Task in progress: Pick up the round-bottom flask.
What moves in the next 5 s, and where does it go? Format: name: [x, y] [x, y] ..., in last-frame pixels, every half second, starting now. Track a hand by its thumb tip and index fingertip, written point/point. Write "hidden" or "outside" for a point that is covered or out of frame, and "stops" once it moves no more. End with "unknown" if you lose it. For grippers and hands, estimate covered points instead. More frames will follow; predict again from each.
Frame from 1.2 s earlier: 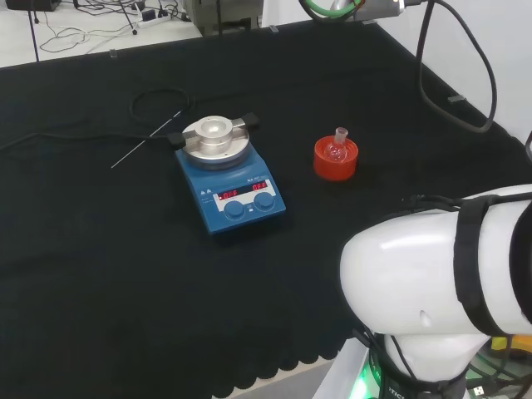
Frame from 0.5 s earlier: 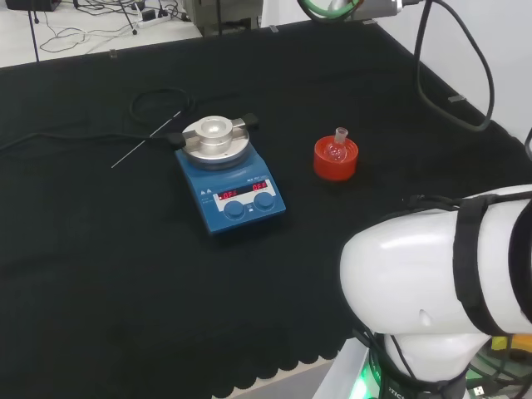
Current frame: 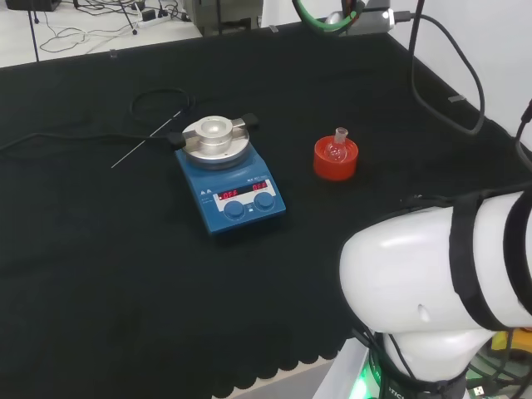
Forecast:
five-fingered robot hand: outside [298, 7]/[312, 2] [312, 33]/[325, 16] [320, 72]/[332, 54] [330, 81]/[344, 62] [331, 101]/[343, 84] [332, 116]/[343, 99] [333, 128]/[345, 111] [334, 140]/[346, 124] [332, 142]/[344, 126] [330, 142]/[343, 127]

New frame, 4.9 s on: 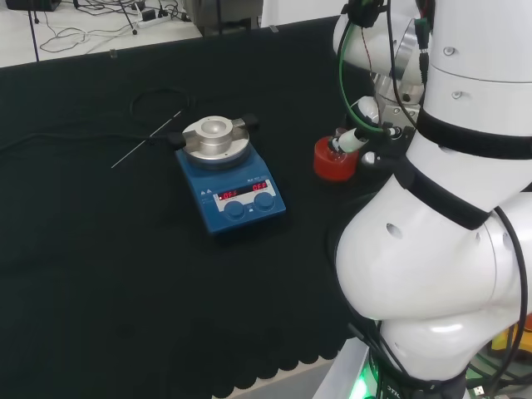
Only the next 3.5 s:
round-bottom glass flask: [337, 147] [337, 147] [337, 147] [337, 147] [337, 146] [337, 145] [337, 138] [335, 119]
five-fingered robot hand: [331, 144]/[343, 127] [331, 141]/[343, 127] [333, 140]/[344, 129] [333, 140]/[343, 130] [331, 140]/[341, 130] [329, 140]/[339, 130] [330, 131]/[341, 121] [327, 112]/[337, 100]

